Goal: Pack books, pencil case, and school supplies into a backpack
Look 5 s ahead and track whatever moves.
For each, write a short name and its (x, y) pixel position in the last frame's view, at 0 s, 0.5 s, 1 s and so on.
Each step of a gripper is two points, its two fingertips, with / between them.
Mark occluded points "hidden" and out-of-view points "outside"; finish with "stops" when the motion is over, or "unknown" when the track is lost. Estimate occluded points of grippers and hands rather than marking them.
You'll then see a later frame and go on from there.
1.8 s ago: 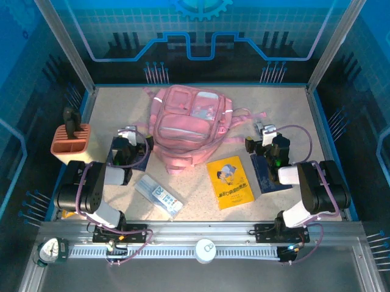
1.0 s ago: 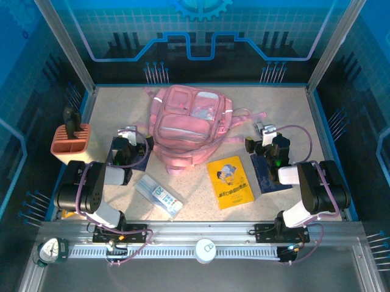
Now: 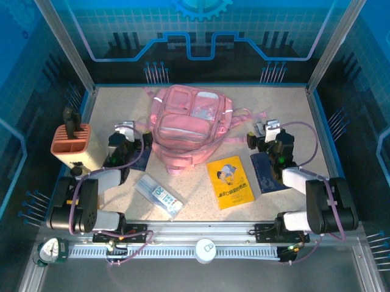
pink backpack: (190, 126) (190, 126) (190, 126) (190, 126) (190, 125) (190, 120) (189, 116) (189, 116) (190, 116) (200, 117) (216, 118)
robot's left gripper: (125, 130)/(146, 128) (124, 126)/(142, 119) (137, 140)/(150, 128) (165, 159)/(179, 146) (181, 162)/(193, 146) (174, 151)/(185, 138) (174, 152)/(186, 137) (177, 155)/(191, 141) (182, 153)/(196, 140) (177, 140)/(192, 129) (169, 126)/(184, 117)
robot's right gripper: (253, 131)/(274, 129) (267, 123)/(284, 131) (253, 135)/(268, 144) (223, 152)/(239, 157) (220, 152)/(237, 157) (220, 149)/(237, 154) (215, 135)/(231, 143) (221, 122)/(232, 129) (223, 118)/(225, 120) (230, 116)/(231, 116) (221, 143)/(225, 145)

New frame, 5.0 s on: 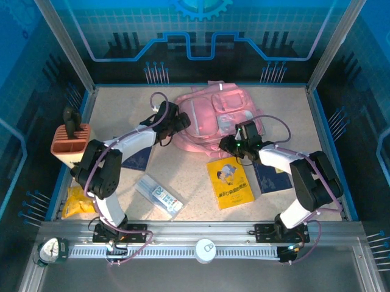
pink backpack: (216, 118) (214, 118) (213, 118) (212, 118) (212, 117) (211, 117) (212, 115) (206, 113) (199, 115) (196, 119) (196, 120)
robot's left gripper: (169, 125)/(184, 116) (183, 139)/(198, 133) (203, 151)/(216, 150) (210, 154)/(220, 157) (218, 142)/(225, 143) (220, 141)/(220, 141) (207, 140)/(208, 140) (203, 140)/(203, 140) (214, 141)/(214, 141) (214, 144)/(214, 144) (216, 146)/(216, 146)
robot's right gripper: (221, 143)/(225, 145) (224, 142)/(232, 150) (228, 141)/(228, 141) (229, 131)/(229, 131) (229, 132)/(229, 132) (229, 131)/(229, 132) (231, 131)/(232, 131) (232, 120)/(232, 120) (231, 112)/(237, 118) (222, 132)/(228, 142) (219, 132)/(219, 133)

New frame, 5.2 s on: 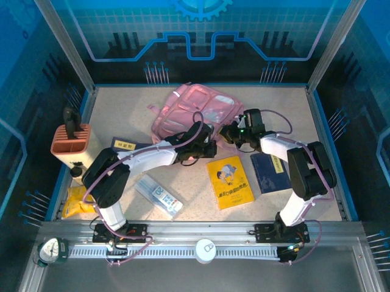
pink backpack: (196, 120) (202, 122) (204, 123) (205, 122) (204, 119) (208, 119) (208, 119) (210, 120) (210, 119) (209, 116) (208, 115)
robot's left gripper: (215, 147)/(215, 147) (200, 154)/(200, 154) (207, 152)/(207, 152) (209, 150)/(210, 150) (207, 150)/(207, 150) (198, 149)/(198, 149) (200, 148)/(200, 148) (205, 148)/(205, 148) (209, 149)/(209, 149) (204, 144)/(204, 145) (193, 141)/(193, 141)
robot's right gripper: (221, 132)/(221, 132) (231, 123)/(231, 123) (229, 124)/(241, 135) (215, 147)/(227, 159) (210, 146)/(213, 149) (223, 141)/(223, 142) (227, 136)/(232, 141) (218, 138)/(230, 148) (216, 137)/(225, 146) (225, 136)/(226, 137) (235, 126)/(241, 130)

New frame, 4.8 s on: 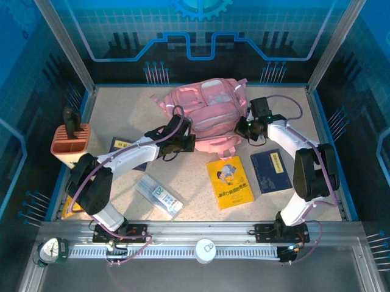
robot's left gripper: (192, 141)/(192, 141) (196, 141)/(196, 141) (199, 142)/(199, 142) (200, 143)/(200, 143) (201, 145)/(201, 145) (202, 145)/(203, 145) (202, 144)/(202, 144) (195, 143)/(196, 143) (177, 133)/(177, 133) (165, 117)/(166, 117) (161, 118)/(165, 116)
robot's right gripper: (237, 130)/(238, 130) (229, 127)/(243, 135) (209, 140)/(223, 151) (208, 138)/(219, 147) (211, 139)/(222, 147) (213, 134)/(221, 144) (213, 142)/(215, 144) (214, 143)/(215, 143) (218, 138)/(218, 138) (206, 129)/(206, 129) (196, 133)/(205, 137)

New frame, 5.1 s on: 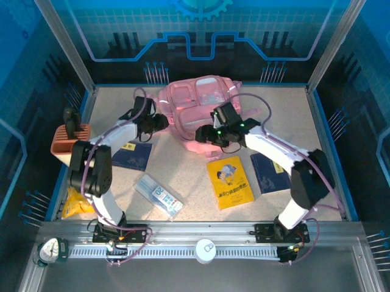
yellow book: (230, 182) (230, 182) (230, 182) (225, 182) (219, 182) (219, 182) (219, 182) (216, 182) (216, 182) (217, 181) (218, 173)
robot's left gripper: (160, 123)/(166, 120) (186, 158)/(194, 155) (192, 169)/(199, 166) (186, 173)/(195, 169) (196, 176)/(205, 173) (199, 180)/(208, 177) (202, 180)/(208, 178) (200, 181)/(207, 179) (200, 181)/(207, 179) (200, 181)/(208, 178) (187, 165)/(199, 159)
robot's right gripper: (198, 135)/(211, 139) (225, 165)/(240, 167) (225, 184)/(238, 186) (209, 187)/(222, 189) (226, 171)/(245, 175) (232, 182)/(248, 186) (227, 185)/(238, 189) (225, 185)/(233, 188) (225, 183)/(229, 185) (227, 183)/(228, 184) (230, 177)/(231, 177)

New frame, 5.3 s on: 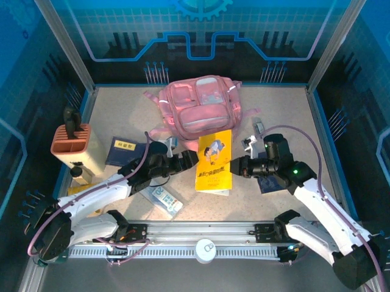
pink backpack: (200, 114) (200, 114) (200, 114) (200, 114) (200, 114) (200, 114) (200, 114) (200, 114) (200, 115) (200, 119) (201, 127)
yellow book: (214, 162) (206, 149) (207, 147) (210, 139) (211, 137) (225, 138) (249, 136) (253, 144) (251, 144) (250, 146) (247, 152)
robot's left gripper: (187, 160)/(198, 153) (196, 153)/(200, 149) (198, 150)/(199, 149) (201, 142)/(202, 141) (202, 140)/(203, 140) (199, 145)/(204, 143) (201, 128)/(211, 133) (203, 119)/(214, 127) (207, 125)/(209, 126) (205, 120)/(206, 120) (204, 113)/(205, 113)
robot's right gripper: (226, 165)/(227, 165) (220, 153)/(221, 153) (221, 152)/(225, 153) (217, 149)/(227, 156) (217, 148)/(221, 153) (224, 150)/(225, 151) (252, 148)/(254, 149) (256, 155)/(258, 156) (255, 154)/(257, 155) (257, 155)/(258, 156) (250, 165)/(252, 166)

